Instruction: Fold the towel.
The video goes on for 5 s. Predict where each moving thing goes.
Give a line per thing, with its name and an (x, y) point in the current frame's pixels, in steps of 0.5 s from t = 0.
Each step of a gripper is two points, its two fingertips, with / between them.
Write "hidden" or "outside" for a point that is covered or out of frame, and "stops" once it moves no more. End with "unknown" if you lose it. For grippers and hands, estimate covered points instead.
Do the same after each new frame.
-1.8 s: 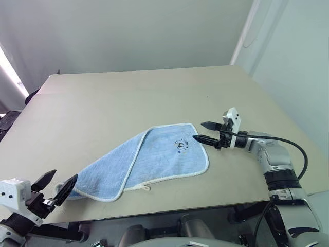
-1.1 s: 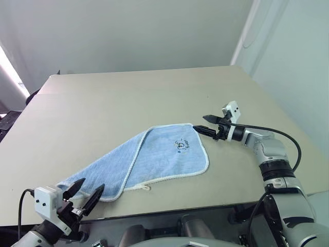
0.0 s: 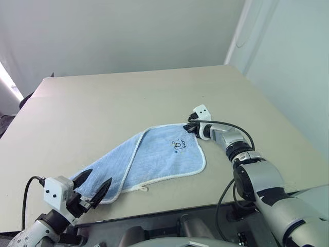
light blue towel: (141, 161) (141, 161) (141, 161) (137, 160) (132, 160) (135, 150) (141, 138) (144, 134) (142, 159) (144, 158) (144, 156)
left gripper: (93, 169)/(112, 178) (100, 178)/(117, 189) (104, 186)/(117, 198) (99, 186)/(104, 190) (76, 166)/(79, 167) (73, 156)/(75, 158) (75, 151)/(77, 153) (74, 155)/(76, 157) (65, 185)/(67, 187) (74, 160)/(76, 162) (76, 145)/(86, 151)
right gripper: (186, 124)/(183, 127) (184, 124)/(181, 126) (184, 124)/(181, 126) (184, 123)/(182, 125) (184, 121)/(182, 123) (191, 114)/(189, 116) (200, 107)/(197, 109) (209, 108)/(206, 110) (219, 144)/(215, 146) (213, 138)/(210, 139) (207, 130)/(198, 135)

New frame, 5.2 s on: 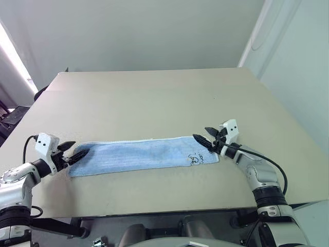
light blue towel: (144, 155) (143, 155) (143, 155) (136, 155) (136, 155) (157, 156) (177, 159) (158, 161) (155, 162) stops
left gripper: (76, 142)/(89, 149) (95, 149)/(107, 161) (115, 156)/(125, 173) (118, 155)/(128, 172) (117, 154)/(127, 172) (113, 153)/(123, 169) (112, 153)/(123, 169) (110, 154)/(122, 170) (110, 154)/(121, 170) (107, 154)/(119, 170) (100, 152)/(113, 166)
right gripper: (205, 128)/(193, 135) (212, 144)/(203, 144) (218, 160)/(213, 153) (208, 157)/(199, 146) (198, 155)/(191, 151) (218, 153)/(216, 152) (239, 153)/(237, 152) (194, 157)/(192, 156) (174, 167)/(173, 169) (169, 156)/(169, 170) (166, 148)/(165, 166)

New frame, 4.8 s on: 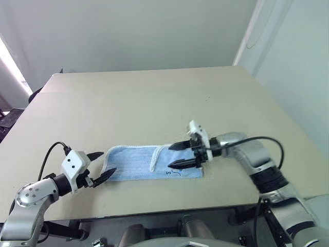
light blue towel: (153, 163) (153, 163) (153, 163) (153, 163) (155, 163) (158, 164) (140, 164) (142, 163) (155, 162) (159, 163) (159, 165)
left gripper: (104, 153)/(117, 168) (95, 151)/(109, 164) (87, 160)/(102, 167) (95, 164)/(109, 167) (109, 165)/(118, 167) (119, 169)/(123, 171) (102, 165)/(104, 166) (121, 157)/(123, 158) (155, 155)/(157, 157) (160, 154)/(164, 162) (153, 150)/(162, 169)
right gripper: (168, 148)/(168, 166) (163, 149)/(162, 166) (164, 141)/(161, 158) (169, 133)/(163, 147) (174, 133)/(168, 148) (178, 137)/(174, 155) (185, 141)/(181, 161) (191, 139)/(186, 158) (199, 140)/(191, 157) (202, 141)/(194, 158) (203, 142)/(194, 158)

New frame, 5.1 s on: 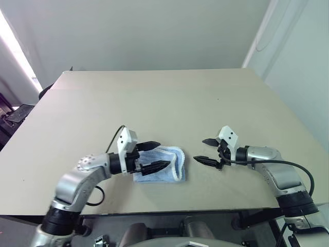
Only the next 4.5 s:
light blue towel: (159, 165) (159, 165) (159, 165) (159, 165) (152, 165) (152, 165) (153, 128) (154, 118) (157, 122) (158, 123)
left gripper: (161, 144)/(171, 162) (169, 151)/(179, 169) (156, 129)/(168, 148) (129, 161)/(137, 183) (129, 155)/(139, 178) (126, 155)/(138, 178) (106, 145)/(121, 159) (96, 144)/(113, 154) stops
right gripper: (202, 141)/(193, 157) (204, 144)/(195, 160) (197, 150)/(190, 158) (181, 167)/(174, 164) (166, 166)/(160, 164) (164, 167)/(162, 166) (161, 125)/(158, 123) (161, 117)/(158, 115) (169, 127)/(163, 122) (174, 130)/(166, 124)

